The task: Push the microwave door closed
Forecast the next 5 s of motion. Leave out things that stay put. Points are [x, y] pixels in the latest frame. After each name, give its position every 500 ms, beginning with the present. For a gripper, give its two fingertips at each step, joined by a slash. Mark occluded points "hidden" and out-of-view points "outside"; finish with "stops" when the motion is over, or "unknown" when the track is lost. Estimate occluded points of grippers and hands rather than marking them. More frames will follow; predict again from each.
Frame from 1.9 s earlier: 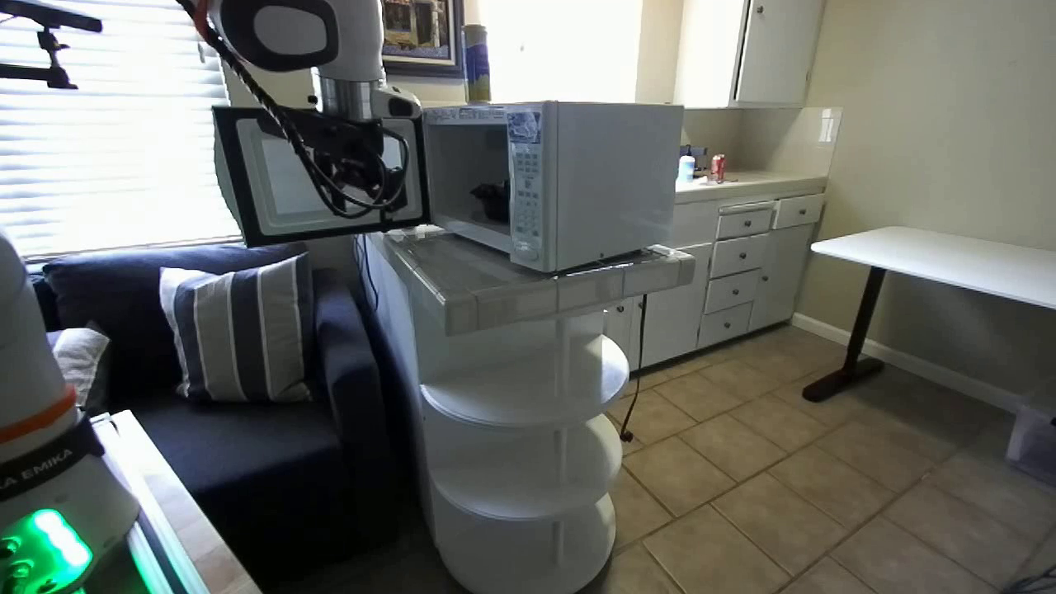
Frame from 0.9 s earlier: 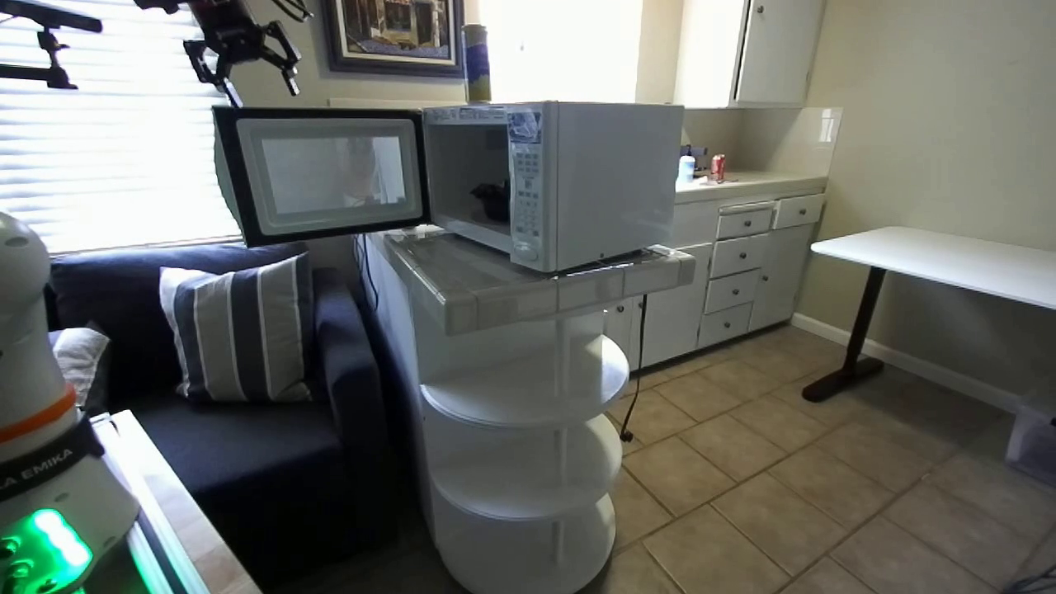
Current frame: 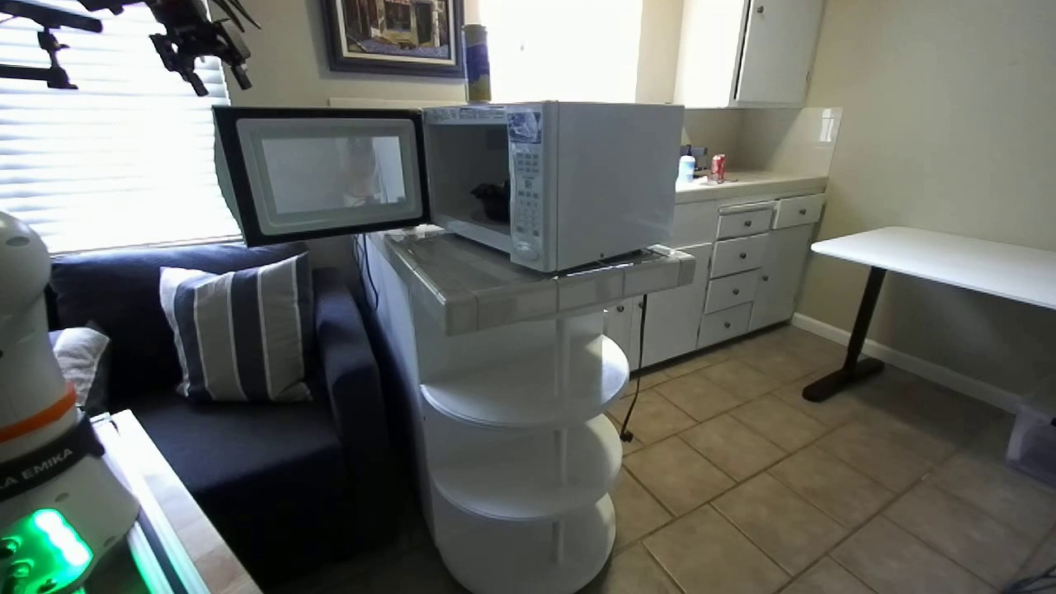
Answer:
gripper: [249, 88]/[209, 96] [211, 86]/[185, 89] [214, 86]/[187, 90] [212, 88]/[194, 91] [209, 96]/[198, 98] [215, 107]/[210, 110] [210, 105]/[204, 108] [217, 104]/[210, 107] [228, 112]/[222, 116] [227, 109]/[224, 118] [220, 84]/[224, 102]

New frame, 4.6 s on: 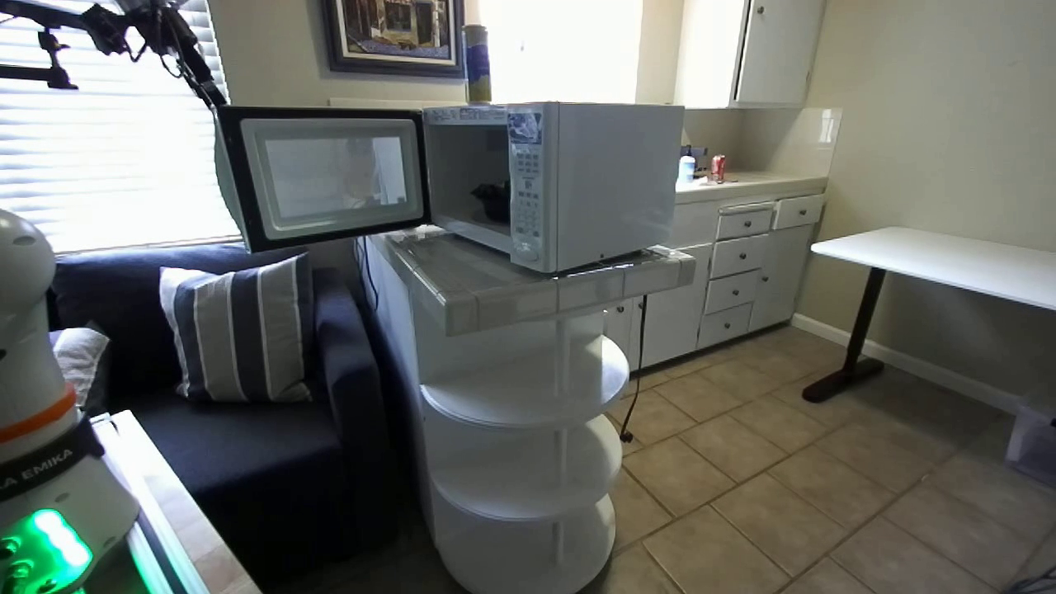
white microwave door: [330, 173] [336, 176] [353, 178] [365, 180] [365, 180] [361, 179] [357, 178] [356, 178] [356, 178] [360, 180] [380, 180]
gripper: [226, 105]/[224, 115] [222, 83]/[227, 102] [247, 87]/[255, 112] [286, 85]/[298, 113] [278, 84]/[292, 111] [232, 87]/[251, 115] [226, 116]/[232, 121] [236, 143]/[233, 135] [262, 148]/[259, 138] [291, 148]/[291, 148] [331, 146]/[331, 146]

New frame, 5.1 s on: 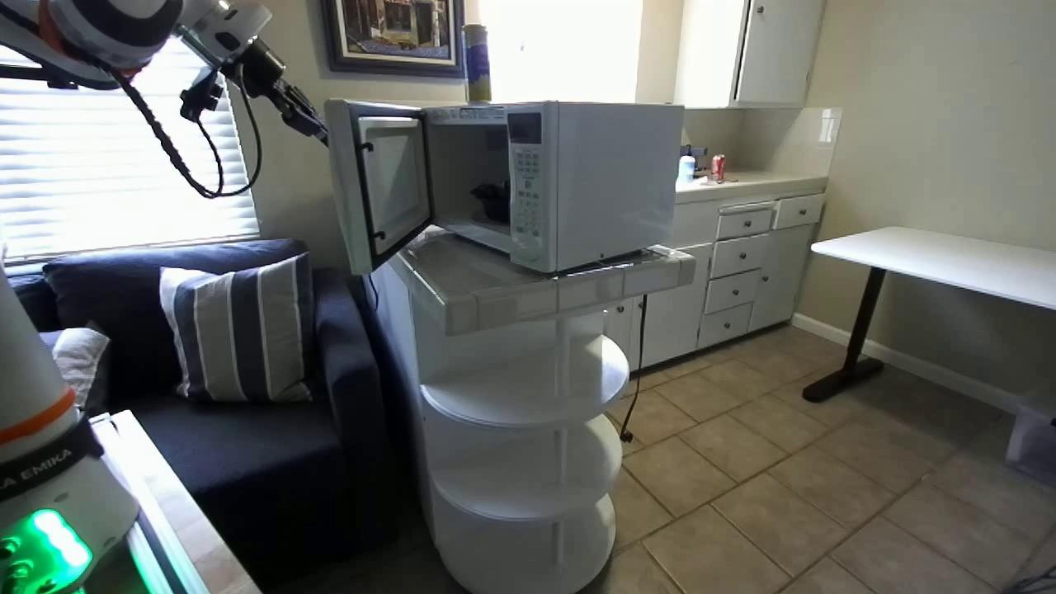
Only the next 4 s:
white microwave door: [383, 180] [404, 180] [427, 179] [447, 177] [460, 175] stops
gripper: [337, 147]/[337, 147] [377, 152]/[377, 152] [414, 152]/[414, 152] [449, 153]/[449, 153] [482, 147]/[482, 147] [490, 146]/[490, 146] [469, 154]/[469, 154] [407, 152]/[399, 155] [344, 118]/[322, 122]

